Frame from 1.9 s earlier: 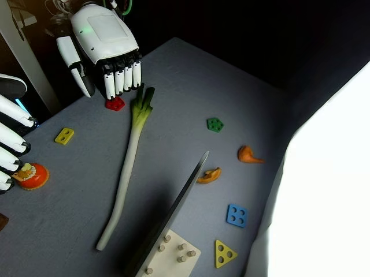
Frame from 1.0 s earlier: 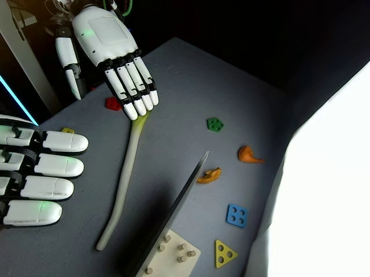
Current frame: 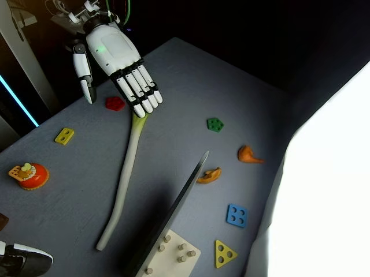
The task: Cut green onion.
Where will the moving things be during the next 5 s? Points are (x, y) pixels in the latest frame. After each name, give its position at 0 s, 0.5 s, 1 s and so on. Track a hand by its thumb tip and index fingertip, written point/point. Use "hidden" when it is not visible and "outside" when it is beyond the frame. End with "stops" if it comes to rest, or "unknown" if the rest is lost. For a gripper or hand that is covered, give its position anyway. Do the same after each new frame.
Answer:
kitchen knife with orange handle: (154, 247) (154, 247) (154, 247) (154, 247) (154, 247) (154, 247) (154, 247) (155, 245) (156, 241) (150, 234) (118, 210)
left robot hand: (52, 260)/(72, 276) outside outside outside outside outside outside outside outside outside (49, 260)/(99, 274)
right robot hand: (91, 104)/(142, 117) (97, 107)/(141, 121) (100, 106)/(139, 121) (95, 110)/(134, 126) (97, 111)/(135, 126) (99, 111)/(136, 125) (102, 112)/(138, 124) (104, 112)/(139, 124) (105, 112)/(139, 125) stops

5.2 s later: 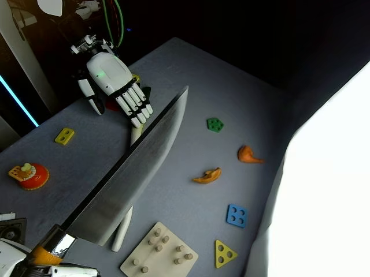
green onion: (132, 167) (131, 167) (130, 167) (130, 168) (130, 168) (129, 168) (127, 171) (123, 175) stops
kitchen knife with orange handle: (105, 201) (100, 185) (101, 177) (109, 172) (119, 172) (115, 174) (101, 188) (83, 210) (79, 215) (84, 217) (113, 236)
left robot hand: (49, 260)/(99, 274) (36, 226)/(74, 253) (52, 199)/(84, 223) (67, 194)/(98, 215) (82, 191)/(112, 209) (78, 193)/(110, 213) (65, 208)/(99, 231) (38, 245)/(72, 273) (18, 267)/(52, 276) (23, 266)/(68, 276) (32, 276)/(78, 276)

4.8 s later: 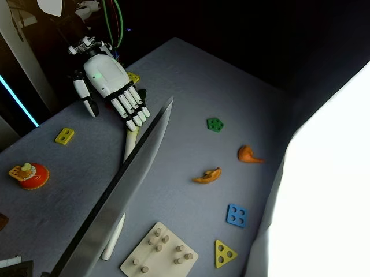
kitchen knife with orange handle: (95, 231) (139, 243) (155, 248) (157, 250) (155, 250) (152, 250) (147, 250) (146, 250) (152, 250) (156, 249) (155, 248)
right robot hand: (95, 117)/(134, 130) (96, 118)/(135, 131) (102, 119)/(141, 133) (109, 115)/(151, 131) (109, 113)/(151, 131) (106, 112)/(148, 132) (106, 113)/(148, 133) (102, 113)/(143, 133) stops

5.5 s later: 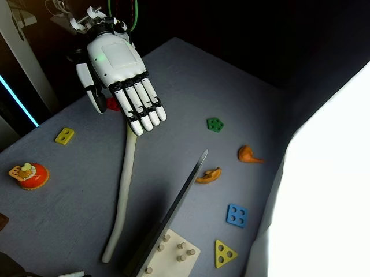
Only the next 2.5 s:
left robot hand: outside outside outside outside (86, 210)/(132, 271) (79, 190)/(92, 250)
right robot hand: (102, 113)/(140, 135) (102, 113)/(141, 135) (102, 113)/(141, 134) (99, 112)/(141, 134) (88, 110)/(128, 131) (75, 110)/(110, 126)

